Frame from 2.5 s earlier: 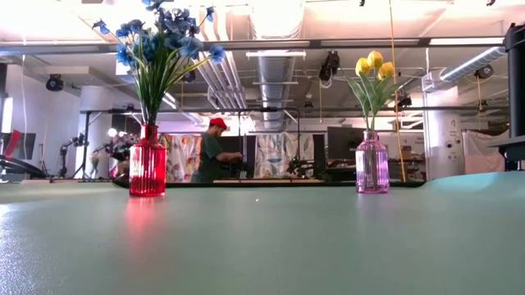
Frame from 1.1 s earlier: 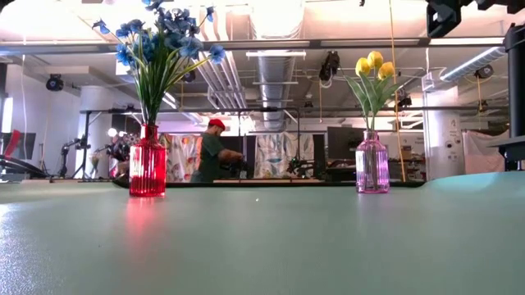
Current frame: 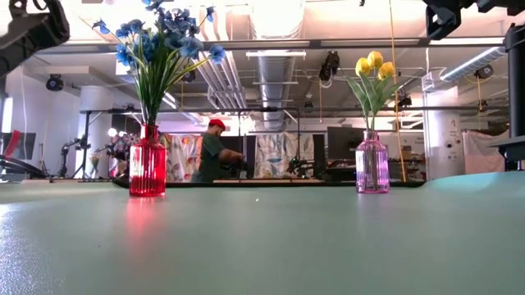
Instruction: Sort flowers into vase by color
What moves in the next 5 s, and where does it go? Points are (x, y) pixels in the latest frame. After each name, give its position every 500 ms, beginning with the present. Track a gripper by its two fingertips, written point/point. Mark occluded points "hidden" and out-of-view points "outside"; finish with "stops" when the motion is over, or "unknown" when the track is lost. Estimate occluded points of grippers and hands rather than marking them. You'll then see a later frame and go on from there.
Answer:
robot's left gripper: outside outside outside outside outside outside outside outside outside (54, 2)/(54, 2) (62, 12)/(62, 12)

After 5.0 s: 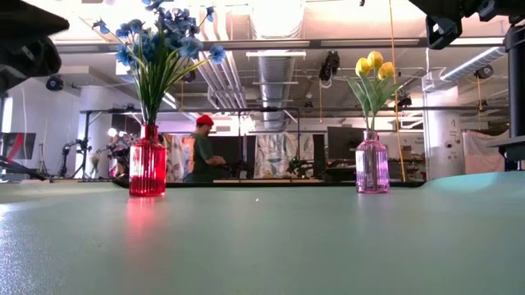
robot's left gripper: (62, 12)/(62, 12) (64, 16)/(64, 16) (67, 23)/(67, 23) (72, 34)/(72, 34) (85, 51)/(85, 51) (97, 60)/(97, 60) (102, 66)/(102, 66) (105, 80)/(105, 80) (104, 82)/(104, 82) stops
robot's right gripper: outside outside outside outside outside outside outside outside outside outside (415, 3)/(402, 22)

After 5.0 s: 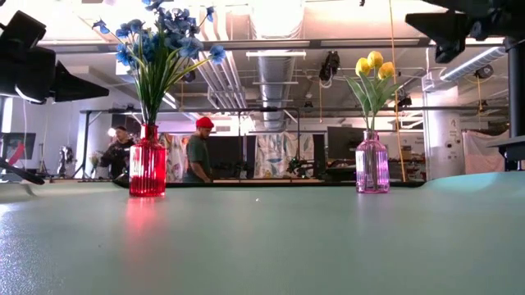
robot's left gripper: (106, 85)/(106, 85) (106, 85)/(106, 85) (106, 85)/(106, 85) (106, 85)/(106, 85) (106, 85)/(106, 85) (106, 85)/(106, 85) (106, 85)/(106, 85) (106, 85)/(106, 85) (101, 111)/(101, 111) (89, 129)/(89, 129) (89, 129)/(89, 129)
robot's right gripper: (415, 3)/(402, 22) (402, 40)/(396, 56) (398, 50)/(393, 65) (398, 51)/(393, 64) (404, 52)/(398, 60) (415, 80)/(406, 88) (432, 75)/(415, 88) stops

